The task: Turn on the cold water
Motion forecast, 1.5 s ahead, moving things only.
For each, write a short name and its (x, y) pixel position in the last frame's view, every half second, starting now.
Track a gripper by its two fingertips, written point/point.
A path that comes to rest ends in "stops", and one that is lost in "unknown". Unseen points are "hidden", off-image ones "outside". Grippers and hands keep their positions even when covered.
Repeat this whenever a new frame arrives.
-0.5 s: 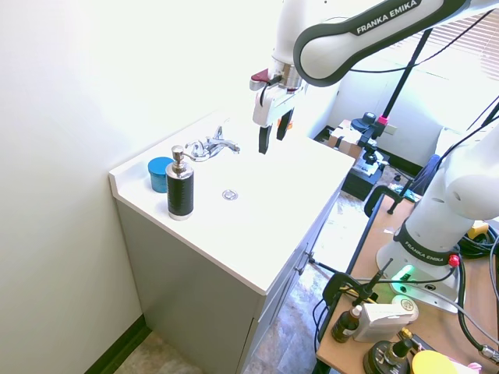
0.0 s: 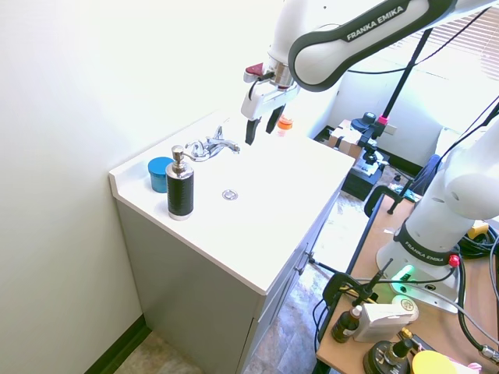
robot gripper: (249, 144)/(268, 132) (221, 117)/(242, 109) (218, 117)/(239, 108) (226, 121)/(247, 112)

